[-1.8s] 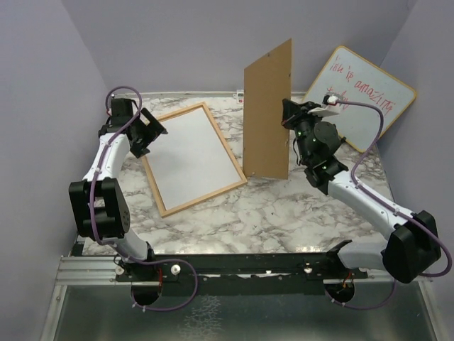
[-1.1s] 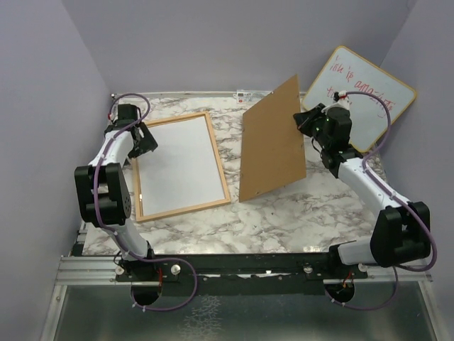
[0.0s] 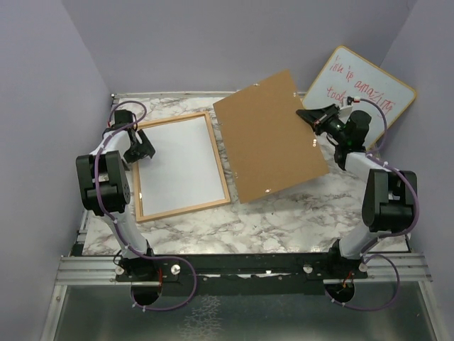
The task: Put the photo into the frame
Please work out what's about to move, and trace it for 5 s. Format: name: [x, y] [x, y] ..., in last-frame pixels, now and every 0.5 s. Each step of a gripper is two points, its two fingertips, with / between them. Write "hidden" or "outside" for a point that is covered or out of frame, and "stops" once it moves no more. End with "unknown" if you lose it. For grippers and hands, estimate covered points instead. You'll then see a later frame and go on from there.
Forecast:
brown backing board: [268, 138] [260, 142] [241, 144] [225, 146] [213, 147] [205, 151] [205, 153] [206, 152] [204, 154] [202, 155] [201, 158]
wooden picture frame: [177, 164] [184, 162] [195, 160] [201, 159] stops
white photo sheet: [177, 164] [184, 162] [195, 160] [201, 159] [201, 159] [203, 158] [204, 157] [204, 157] [204, 157] [201, 158] hidden
robot's left gripper: [129, 168]/[149, 157] [144, 162]/[160, 152] [158, 161]/[171, 152] [146, 157]/[157, 148] [150, 164]/[156, 158] [154, 165]/[159, 161] [155, 165]/[160, 160] [152, 166]/[159, 160] [151, 166]/[161, 157] [152, 163]/[161, 155] [154, 160]/[166, 150]
robot's right gripper: [298, 112]/[298, 112] [286, 118]/[286, 118] [262, 122]/[262, 122] [249, 123]/[249, 123] [238, 122]/[238, 122] [231, 129]/[231, 129] [230, 133]/[232, 137] [223, 128]/[234, 135] [221, 142]/[233, 148] [222, 135]/[239, 138] [230, 148]/[248, 149]

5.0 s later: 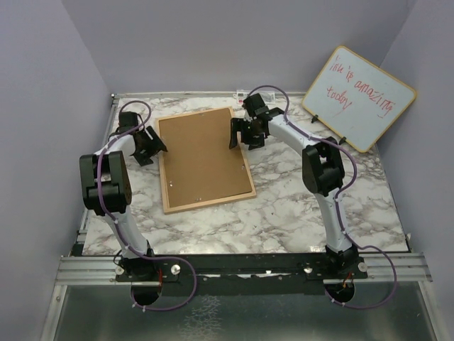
brown backing board: [201, 158] [209, 161] [230, 175] stops
wooden picture frame: [201, 158] [209, 161] [230, 175] stops
robot's left gripper: [153, 160]/[166, 150] [168, 159]/[181, 151] [186, 171]/[200, 164] [184, 173]/[198, 166] [186, 174]/[199, 167] [185, 174]/[199, 167] [185, 178]/[191, 175] stops
robot's right gripper: [230, 148]/[248, 149] [237, 156]/[251, 158] [262, 164]/[278, 168] [261, 165]/[273, 170] [257, 172]/[268, 176] [258, 169]/[269, 174] [260, 158]/[266, 161] [255, 143]/[261, 146] [258, 146]/[264, 148] [260, 149]/[266, 151] [261, 149]/[267, 151]

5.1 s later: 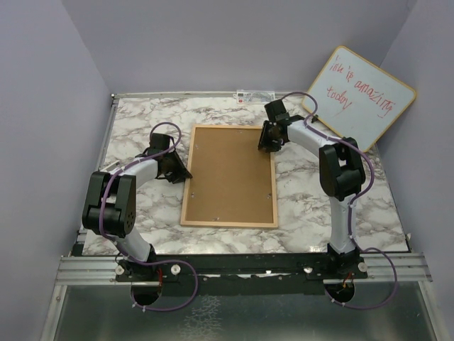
brown backing board: [231, 175] [232, 175] [233, 176] [236, 177] [236, 177] [238, 176] [241, 176] [245, 176] stops
wooden picture frame: [231, 175] [232, 175] [233, 176] [236, 177] [236, 177] [238, 176] [241, 176] [245, 176] stops
robot's left gripper: [187, 178]/[190, 176] [187, 178]/[191, 176] [189, 178]/[192, 175] [191, 178]/[194, 176] [191, 178]/[194, 175] [193, 172]/[193, 172] [194, 177]/[200, 170] [201, 186]/[204, 184] [204, 187]/[205, 186] stops
robot's right gripper: [261, 148]/[267, 150] [262, 148]/[268, 150] [266, 148]/[270, 150] [268, 145]/[274, 148] [268, 148]/[273, 150] [270, 158]/[275, 159] [239, 163]/[247, 166] [219, 186]/[225, 190] [210, 194]/[215, 197] [205, 195]/[210, 197] [206, 195]/[211, 197]

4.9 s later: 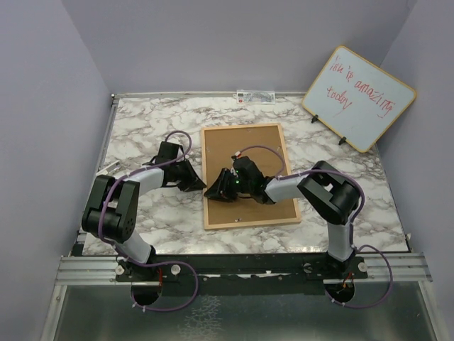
robot's left gripper: [205, 187]/[206, 186] [202, 183]/[208, 179] [205, 169]/[208, 166] [205, 168]/[208, 167] [205, 169]/[208, 167] [205, 168]/[208, 167] [199, 168]/[209, 163] [196, 190]/[209, 185] [204, 197]/[209, 195] stops
robot's right gripper: [205, 194]/[210, 197] [215, 161]/[221, 164] [212, 139]/[218, 140] [207, 145]/[212, 146] [204, 148]/[207, 149] [203, 149]/[206, 150] [223, 132]/[231, 135] [234, 197]/[240, 198] [233, 214]/[238, 214] [235, 217]/[240, 216] [232, 218]/[237, 218]

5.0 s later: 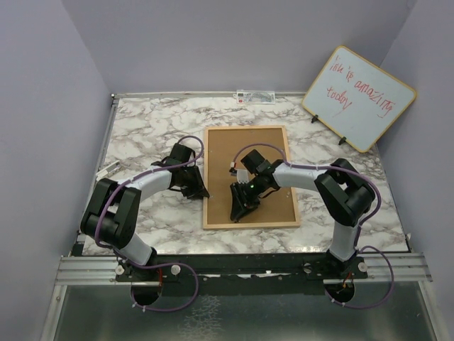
brown backing board: [248, 177] [248, 177] [248, 177] [248, 176] [247, 174] [247, 173] [247, 173] [247, 173] [247, 171] [247, 169] [245, 167]
wooden picture frame: [248, 177] [248, 177] [248, 177] [248, 176] [247, 174] [247, 173] [247, 173] [247, 173] [247, 171] [247, 169] [245, 167]
robot's left gripper: [204, 197]/[208, 195] [204, 196]/[207, 195] [204, 196]/[207, 195] [204, 196]/[207, 195] [204, 195]/[207, 193] [202, 194]/[207, 193] [202, 194]/[207, 192] [204, 194]/[207, 192] [204, 193]/[207, 191] [205, 189]/[207, 187] [194, 160]/[211, 154]
robot's right gripper: [232, 218]/[236, 218] [227, 221]/[232, 220] [230, 221]/[235, 220] [232, 221]/[238, 220] [239, 214]/[247, 213] [262, 188]/[273, 190] [272, 183]/[282, 186] [281, 181]/[289, 184] [282, 184]/[290, 186] [284, 188]/[292, 190] [275, 175]/[290, 180]

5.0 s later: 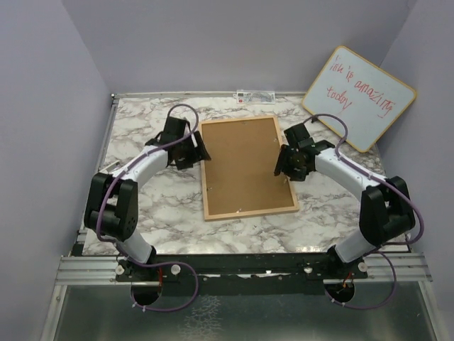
brown backing board: [245, 167] [245, 167] [245, 166] [244, 169] [244, 175] stops
wooden picture frame: [245, 167] [245, 167] [245, 166] [244, 169] [244, 175] stops
robot's left gripper: [194, 165]/[210, 159] [210, 119]/[228, 118] [212, 118]/[230, 119] [201, 130]/[211, 131] [185, 170]/[192, 168] [190, 207]/[198, 204] [189, 200]/[199, 196] [192, 201]/[196, 199] stops
robot's right gripper: [276, 174]/[290, 179] [261, 210]/[273, 213] [262, 215]/[276, 220] [273, 202]/[288, 210] [291, 175]/[303, 181] [289, 151]/[301, 157] [258, 145]/[266, 150] [203, 164]/[209, 168] [190, 173]/[196, 176] [191, 172]/[198, 175] [188, 172]/[194, 174]

